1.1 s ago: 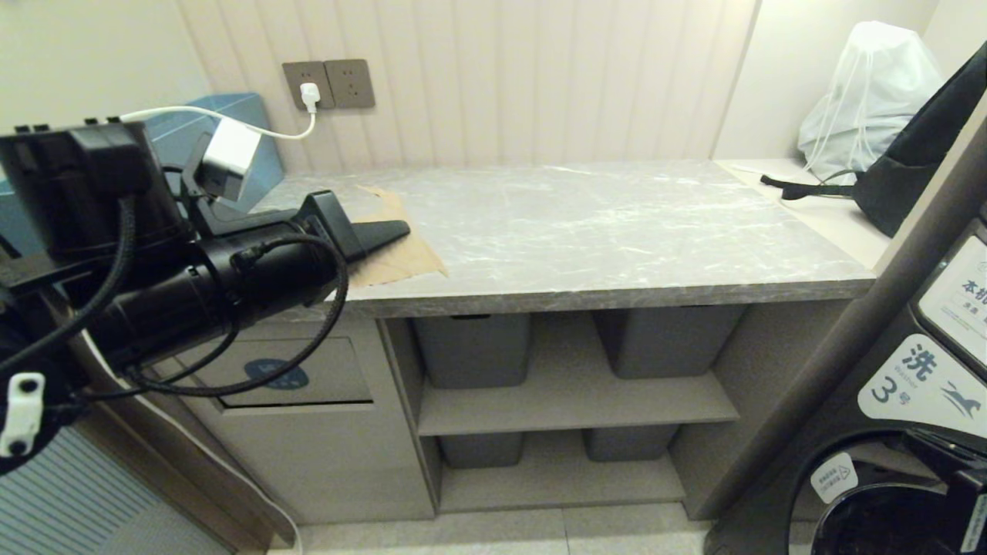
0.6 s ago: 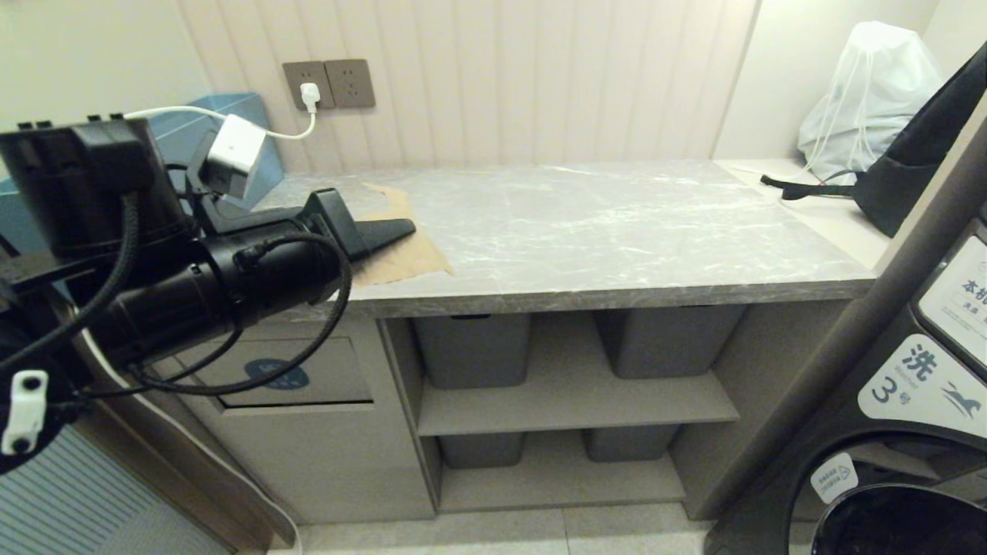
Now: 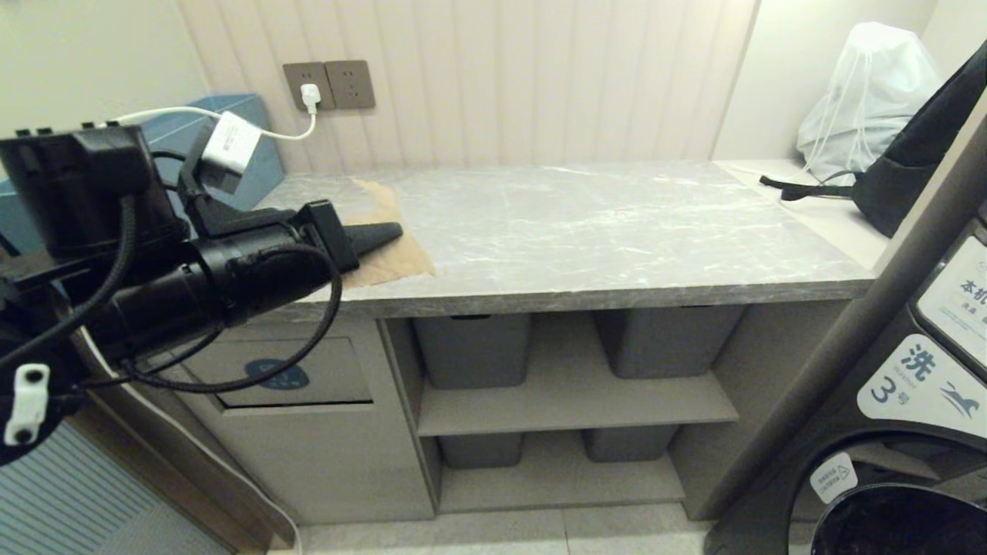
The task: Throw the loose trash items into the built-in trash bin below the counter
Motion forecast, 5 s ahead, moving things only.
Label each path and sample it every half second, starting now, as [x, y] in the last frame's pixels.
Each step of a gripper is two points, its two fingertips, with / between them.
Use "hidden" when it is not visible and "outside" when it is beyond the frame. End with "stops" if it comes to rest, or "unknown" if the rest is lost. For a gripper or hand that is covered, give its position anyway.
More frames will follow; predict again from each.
brown paper scrap: [381, 240] [266, 285] [211, 370] [191, 418] [217, 430] [240, 408] [262, 385] [293, 373] [298, 368] hidden hidden
trash bin flap with blue sticker: [273, 372] [273, 372] [273, 372] [273, 372] [273, 372] [273, 372] [273, 372] [281, 356] [283, 348] stops
robot's left gripper: [412, 228]/[414, 227] [289, 269]/[291, 269] [233, 356]/[236, 355] [198, 404]/[200, 401] [223, 423]/[223, 420] [255, 428]/[255, 426] [270, 381]/[270, 379] [292, 359]/[291, 357] [297, 355]/[296, 353] [303, 361]/[299, 349] [311, 368]/[300, 337]

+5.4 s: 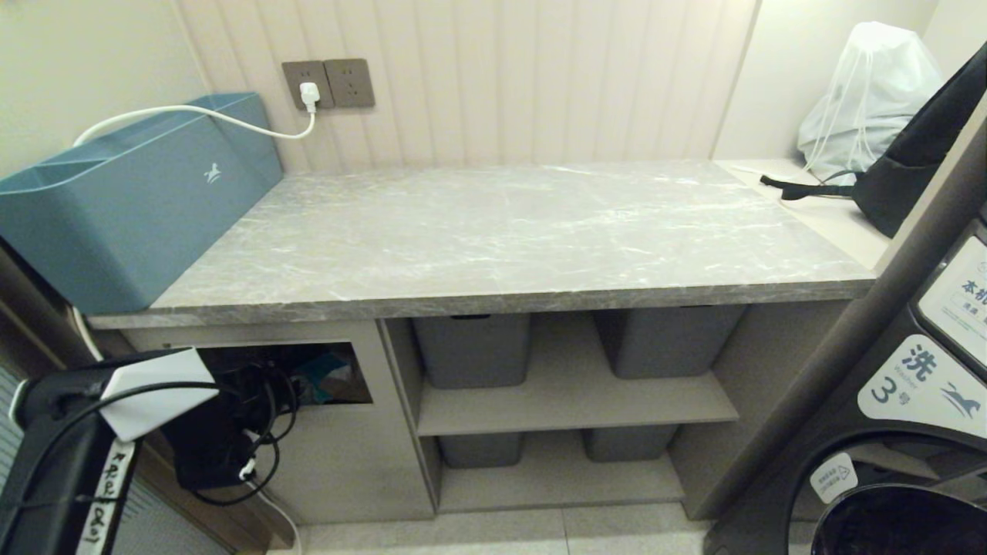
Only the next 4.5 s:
trash bin flap with blue sticker: [287, 339] [281, 354] [274, 368] stops
robot's left gripper: [311, 376]/[297, 337] [274, 410]/[256, 361] [219, 369]/[207, 323] [216, 302]/[217, 300] [232, 347]/[234, 347] [226, 439]/[228, 439] outside outside outside outside

